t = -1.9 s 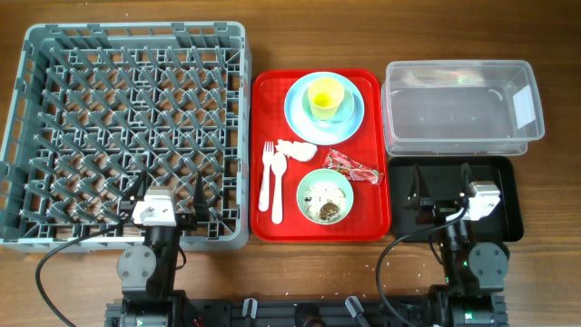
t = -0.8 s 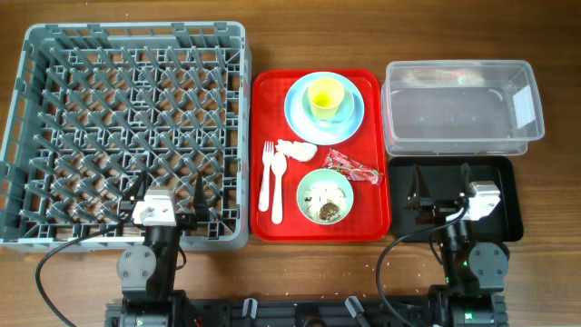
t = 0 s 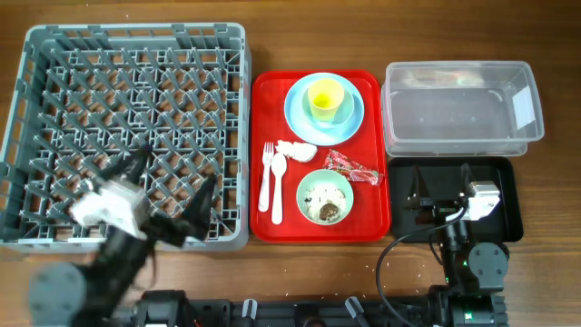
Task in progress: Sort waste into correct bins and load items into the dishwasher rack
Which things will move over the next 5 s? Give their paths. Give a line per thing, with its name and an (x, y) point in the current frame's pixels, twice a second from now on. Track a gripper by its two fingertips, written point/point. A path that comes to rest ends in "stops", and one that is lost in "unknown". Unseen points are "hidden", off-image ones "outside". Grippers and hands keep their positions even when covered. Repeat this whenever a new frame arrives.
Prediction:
robot's left gripper: (151, 145)/(210, 171) (215, 122)/(227, 125) (222, 183)/(222, 183) (278, 173)/(280, 173) (275, 186)/(280, 186) (282, 174)/(290, 174) (273, 182)/(283, 182) (276, 177)/(279, 177) (248, 132)/(249, 132) (282, 167)/(287, 166) (269, 172)/(277, 172)

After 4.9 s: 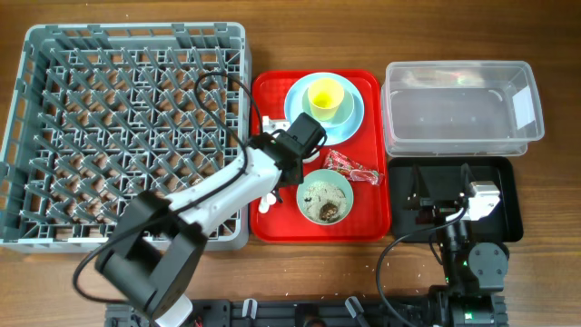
white plastic fork: (268, 171) (268, 171) hidden hidden hidden (231, 139) (235, 163) (236, 169) (236, 169) hidden (236, 169)
white plastic spoon: (274, 179) (276, 180) (277, 180) (278, 180) (278, 180) (278, 180) (278, 180) (278, 180) (281, 181) (264, 157) (288, 153)
robot's left gripper: (272, 170)/(278, 170) (265, 167)/(274, 166) (267, 172)/(272, 172) (269, 155)/(270, 155) (214, 112)/(214, 112) (230, 128)/(231, 127) (249, 129)/(259, 130) (281, 172)/(289, 174) (283, 176)/(284, 177) (263, 146)/(264, 147) (253, 134)/(257, 134)

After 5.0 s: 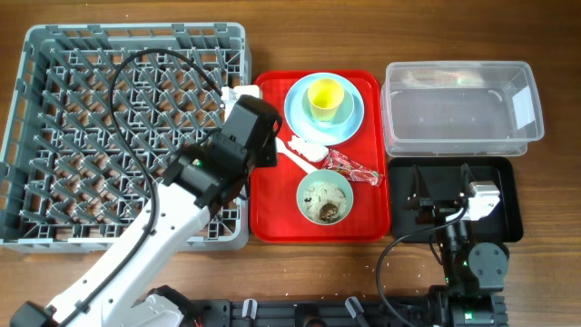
white plastic spoon: (288, 153) (288, 153) (288, 153) (282, 157) (277, 160) (260, 157) hidden (225, 132) hidden (225, 132) (225, 132)
robot's left gripper: (253, 134)/(257, 134) (292, 156)/(296, 154) (288, 150)/(295, 147) (274, 157)/(283, 155) (274, 156)/(277, 155) (267, 145)/(267, 145) (212, 132)/(212, 132) (211, 128)/(229, 129) (230, 127)/(275, 128) (167, 119)/(211, 104) (143, 124)/(183, 100)
robot's right gripper: (416, 166)/(462, 165) (416, 165)/(462, 165) (416, 165)/(462, 165) (416, 166)/(462, 165) (416, 166)/(462, 165) (416, 166)/(462, 165) (416, 165)/(462, 165) (416, 165)/(462, 165) (416, 165)/(462, 165) (417, 165)/(460, 166) (424, 154)/(468, 165)

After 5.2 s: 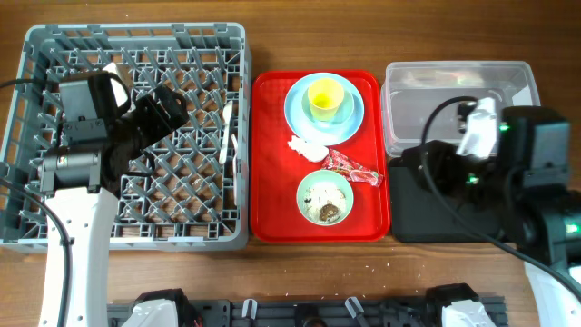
light green bowl: (325, 196) (325, 196) (325, 196) (324, 196) (322, 195) (383, 191) (438, 183) (451, 178) (469, 164) (465, 165) (461, 168)
rice and food scraps: (325, 202) hidden (325, 202) (324, 201) (323, 200) hidden (468, 191) (464, 209) (463, 201) stops
robot's right gripper: (405, 152)/(416, 155) (291, 206)/(303, 203) (294, 203)/(308, 201) (285, 197)/(298, 195) (294, 200)/(295, 200) (435, 186)/(435, 186) (445, 162)/(445, 162) (459, 166)/(459, 166) (485, 159)/(485, 159) stops

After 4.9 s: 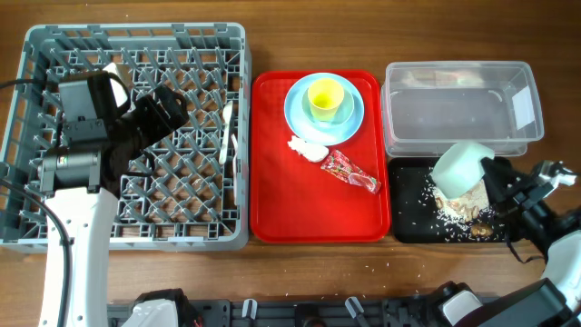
crumpled white napkin: (309, 149) (309, 149) (309, 149) (309, 149) hidden hidden hidden hidden (397, 107) stops
light green bowl: (461, 168) (460, 168) (352, 172) (290, 196) (285, 200) (280, 204) stops
robot's right gripper: (483, 160)/(483, 161) (483, 160)/(483, 160) (332, 171)/(333, 171) (269, 200)/(270, 200) (287, 158)/(316, 145) (296, 163)/(326, 152) (309, 160)/(314, 159) (437, 99)/(439, 100) (399, 106)/(435, 111) (346, 164)/(359, 161) (348, 176)/(360, 173)

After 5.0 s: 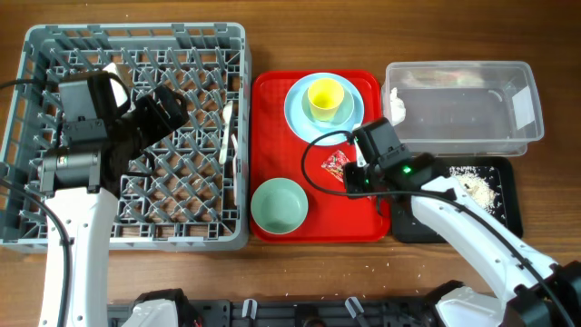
red candy wrapper: (350, 174) (349, 177) (351, 180) hidden (429, 118) stops
robot's left gripper: (144, 124)/(183, 100) (144, 124)/(183, 100) (144, 124)/(183, 100) (144, 124)/(183, 100) (144, 124)/(183, 100) (144, 124)/(183, 100) (144, 124)/(183, 100) (144, 124)/(183, 100) (195, 109)/(209, 100) (322, 152)/(323, 153) (321, 139)/(321, 139)
robot's right gripper: (348, 176)/(360, 173) (350, 172)/(362, 170) (353, 165)/(353, 165) (447, 106)/(447, 106) (435, 92)/(478, 108) (435, 72)/(484, 85) (413, 83)/(457, 96) stops

